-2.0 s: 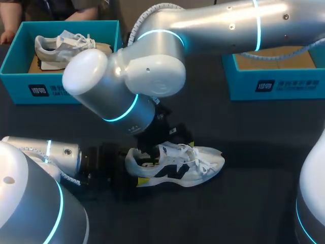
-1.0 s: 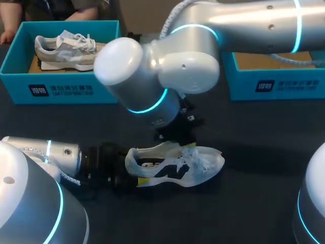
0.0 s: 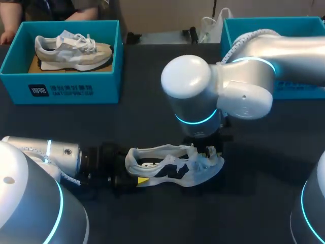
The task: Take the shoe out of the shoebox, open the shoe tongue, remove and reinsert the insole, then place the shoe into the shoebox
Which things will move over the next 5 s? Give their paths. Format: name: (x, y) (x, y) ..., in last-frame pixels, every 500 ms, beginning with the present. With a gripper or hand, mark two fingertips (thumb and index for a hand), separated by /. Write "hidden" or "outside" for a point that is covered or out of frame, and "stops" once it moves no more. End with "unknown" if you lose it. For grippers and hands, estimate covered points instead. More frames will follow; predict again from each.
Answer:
robot's right gripper: (208, 154)/(217, 154) (201, 146)/(228, 143) (193, 134)/(221, 126) (174, 125)/(198, 105) (160, 128)/(173, 100) (156, 139)/(156, 122) (160, 145)/(160, 145) (161, 149)/(161, 149) (161, 148)/(161, 148) (168, 154)/(168, 154) (166, 163)/(166, 163)

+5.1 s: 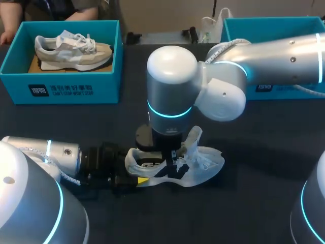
black insole: (174, 166) (174, 165) (174, 165) (175, 165) (176, 163) (179, 161) (180, 158) (176, 156) (172, 155) (163, 154) (160, 154)
robot's right gripper: (167, 163)/(167, 163) (166, 166)/(165, 156) (165, 169)/(165, 166) (170, 169)/(170, 168) (172, 159)/(172, 159) (177, 152)/(177, 152) (180, 149)/(180, 149) (176, 147)/(176, 147) (166, 147)/(166, 147) (153, 147)/(153, 146) (161, 152)/(149, 141)

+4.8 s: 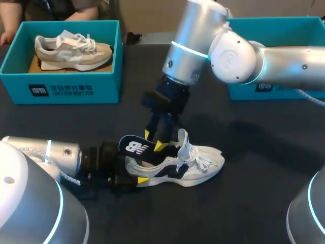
black insole: (160, 154) (160, 154) (160, 154) (160, 154) (160, 154) (159, 151) (154, 145) (150, 139) (140, 119) (140, 104) (141, 93)
bystander's hand: (12, 40)/(2, 44) (12, 40)/(2, 44) (12, 40)/(2, 44) (12, 38)/(3, 43) (12, 37)/(4, 42) (14, 33)/(7, 39) (18, 26)/(13, 32) (23, 18)/(20, 26) stops
robot's right gripper: (157, 151)/(149, 144) (163, 153)/(147, 139) (160, 152)/(149, 139) (161, 154)/(155, 143) (156, 158)/(152, 149) (151, 161)/(148, 155) (150, 157)/(150, 156) (143, 142)/(142, 142) (126, 113)/(126, 113) (127, 95)/(127, 95) (130, 96)/(130, 95)

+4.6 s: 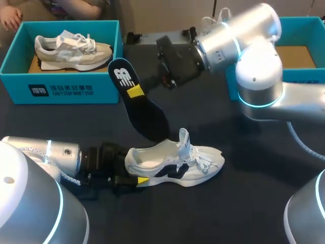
black insole: (140, 102) (142, 91) (143, 79) (146, 67) (153, 57) (165, 55) (183, 56) (189, 65) (189, 79) (192, 87) (193, 89)
robot's right gripper: (128, 95)/(128, 95) (130, 96)/(130, 95) (130, 81)/(130, 80) (136, 52)/(136, 52) (145, 40)/(145, 40) (150, 36)/(150, 37) (174, 37)/(174, 37) (179, 43)/(179, 44) (178, 59)/(178, 60) (182, 70)/(182, 70) (183, 71)/(183, 71)

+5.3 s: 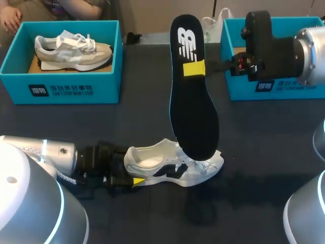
robot's left gripper: (142, 156)/(144, 179) (133, 153)/(133, 176) (130, 150)/(127, 174) (127, 149)/(123, 174) (127, 145)/(120, 169) (130, 140)/(125, 164) (134, 142)/(130, 167) (138, 142)/(136, 166) (142, 133)/(142, 157) (154, 129)/(154, 151) (167, 141)/(167, 161)

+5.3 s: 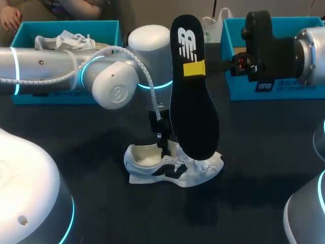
white sneaker with black logo: (173, 164) (173, 164) (171, 159) (166, 152) (164, 144) (161, 144) (162, 146) (168, 145) (173, 144) (175, 149) (176, 151)
robot's left gripper: (167, 144)/(168, 161) (164, 147)/(165, 156) (161, 152)/(161, 153) (160, 141)/(159, 142) (163, 130)/(162, 130) (161, 131)/(160, 131) (162, 127)/(161, 127) (174, 125)/(173, 125) (179, 136)/(178, 136) (182, 144)/(180, 144) (195, 138)/(177, 137)

